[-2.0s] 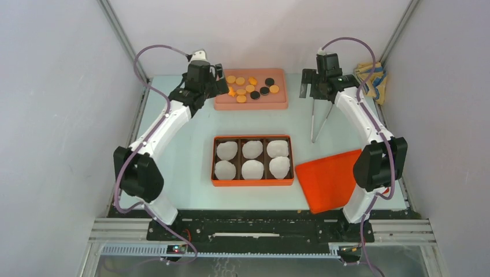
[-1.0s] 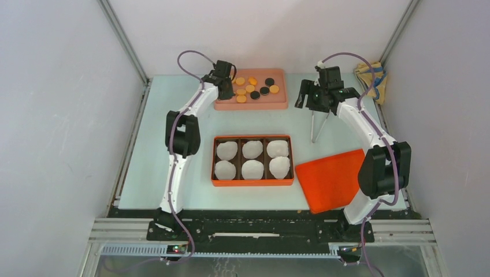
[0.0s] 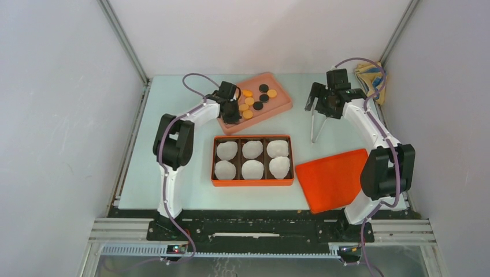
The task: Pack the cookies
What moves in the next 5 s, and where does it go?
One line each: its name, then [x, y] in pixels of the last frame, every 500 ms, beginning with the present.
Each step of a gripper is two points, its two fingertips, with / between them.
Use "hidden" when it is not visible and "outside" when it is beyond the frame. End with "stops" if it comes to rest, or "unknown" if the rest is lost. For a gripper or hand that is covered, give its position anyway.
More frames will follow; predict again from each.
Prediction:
metal tongs: [319, 116] [319, 116] [319, 116] [319, 116] [319, 119] [312, 116] [300, 116] [278, 118] [269, 123] [264, 124] [261, 124]
dark round cookie: [258, 106] [257, 110] [256, 112] [256, 112] [256, 112] [256, 112] [256, 112] [256, 112] [248, 114] stops
golden round cookie: [247, 114] [247, 120] [247, 122] [247, 122] [247, 122] [247, 122] [247, 122] [246, 122] [246, 122] [244, 124] [241, 126]
golden round cookie: [243, 107] [243, 113] [242, 115] [242, 116] [242, 116] [242, 116] [242, 116] [242, 116] [238, 117] [236, 116] [235, 114]
robot's left gripper: [239, 123]/[239, 123] [232, 134]/[232, 134] [232, 135]/[232, 135] [233, 137]/[233, 137] [233, 133]/[233, 133] [245, 98]/[245, 98] [243, 106]/[243, 106] [221, 112]/[221, 112] [220, 115]/[220, 115] [220, 119]/[220, 119] [220, 120]/[220, 120]
robot's right gripper: [308, 109]/[327, 115] [309, 128]/[327, 135] [310, 121]/[325, 126] [309, 128]/[323, 132] [312, 132]/[319, 133] [309, 123]/[316, 123] [296, 124]/[303, 123] [280, 124]/[286, 122] [271, 129]/[278, 127] [264, 131]/[272, 128] [260, 131]/[268, 128]

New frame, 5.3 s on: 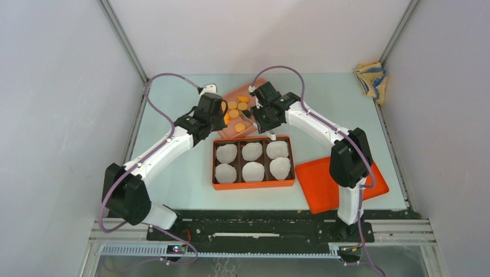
metal tongs: [258, 125] [254, 131] [249, 137] [246, 153] [245, 163] [245, 160] [252, 145] [260, 129] [262, 120] [260, 116] [259, 113]
dark round cookie: [246, 114] [240, 120] [234, 125] [228, 142] [227, 153] stops
robot's left gripper: [221, 122]/[221, 122] [218, 120]/[218, 120] [211, 121]/[211, 121] [210, 121]/[210, 121] [204, 121]/[204, 121] stops
robot's right gripper: [262, 131]/[269, 128] [263, 130]/[269, 128] [263, 132]/[269, 129] [256, 161]/[261, 156] [251, 169]/[256, 164] [252, 165]/[258, 160] [254, 156]/[261, 151] [262, 129]/[270, 126] [261, 126]/[268, 124] stops

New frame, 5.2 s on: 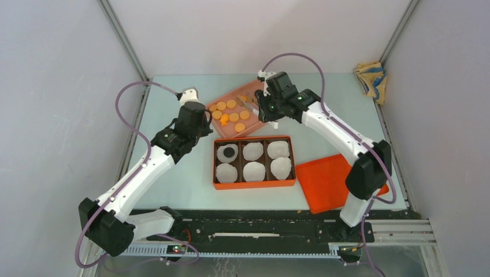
metal tongs: [258, 112] [259, 119] [260, 128] [257, 127] [256, 125] [258, 126] [246, 157] [248, 177] [247, 177] [253, 150] [253, 134]
golden round cookie: [244, 115] [244, 115] [244, 115] [243, 112] [243, 111] [244, 116] [221, 144] [225, 169] [228, 174] stops
robot's left gripper: [205, 123]/[205, 123] [203, 124]/[203, 124] [202, 123]/[202, 123] [202, 123]/[202, 123] [202, 123]/[202, 123] [202, 123]/[202, 123] [192, 123]/[192, 123] [195, 123]/[195, 123] [197, 123]/[197, 123] stops
robot's right gripper: [260, 119]/[266, 117] [262, 128]/[268, 125] [264, 135]/[270, 133] [261, 135]/[267, 133] [260, 132]/[264, 131] [263, 132]/[268, 130] [253, 164]/[258, 160] [256, 184]/[260, 180] [254, 184]/[262, 177] [256, 160]/[263, 155] [257, 137]/[264, 134]

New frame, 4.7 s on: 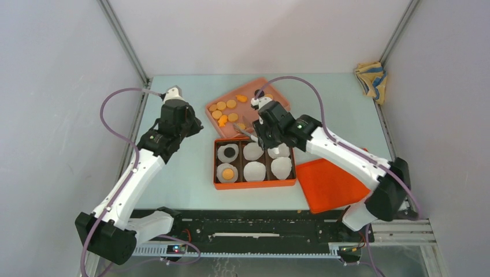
metal tongs: [256, 138] [252, 132] [250, 133] [250, 135] [247, 133] [247, 140] [249, 138] [251, 136] [261, 148] [267, 157] [271, 161]
golden round cookie: [240, 127] [238, 128] [236, 128] [235, 129] [235, 129] [235, 129] [237, 127] [239, 126] [245, 136] [252, 145] [257, 151]
robot's right gripper: [260, 143]/[267, 140] [256, 137]/[262, 134] [255, 141]/[261, 138] [253, 143]/[260, 139] [250, 140]/[257, 137] [252, 148]/[259, 144] [255, 143]/[261, 140] [255, 141]/[260, 138] [266, 138]/[271, 136] [277, 169]/[283, 166] [275, 167]/[281, 164]

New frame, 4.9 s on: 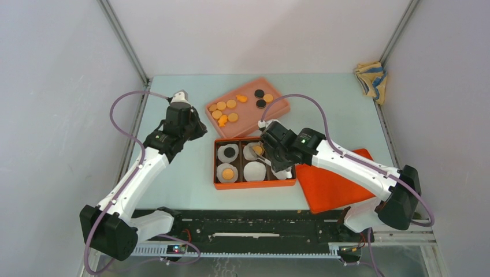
metal tongs: [271, 161] [267, 145] [261, 130] [252, 134] [247, 130] [254, 137] [268, 156] [274, 173] [268, 160] [260, 140] [253, 123]
golden round cookie: [233, 117] [233, 117] [233, 117] [233, 117] [233, 117] [238, 124] [247, 140] [255, 163] [256, 169] stops
robot's right gripper: [276, 167]/[281, 164] [273, 160]/[279, 157] [262, 135]/[268, 133] [253, 140]/[261, 137] [252, 134]/[256, 132] [259, 133]/[264, 131] [278, 171]/[283, 168] [282, 184]/[287, 181] [278, 184]/[287, 179] [264, 147]/[272, 143] [255, 130]/[261, 127]

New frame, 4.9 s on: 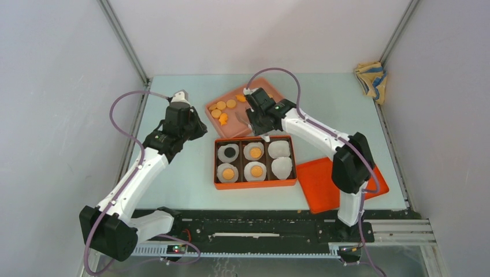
metal tongs: [254, 124] [243, 116] [244, 113] [248, 114] [276, 128] [293, 161] [294, 166] [285, 174] stops
golden round cookie: [231, 104] [229, 101] [229, 99] [234, 99] [259, 107] [278, 143] [281, 148] stops
robot's right gripper: [256, 132]/[262, 130] [246, 122]/[252, 120] [247, 120]/[255, 117] [250, 122]/[253, 121] [284, 131]/[289, 129] [299, 173]/[304, 171] [297, 173]/[305, 170] [294, 165]/[304, 163] [281, 175]/[283, 175] [280, 179]/[285, 178] [283, 182]/[288, 181]

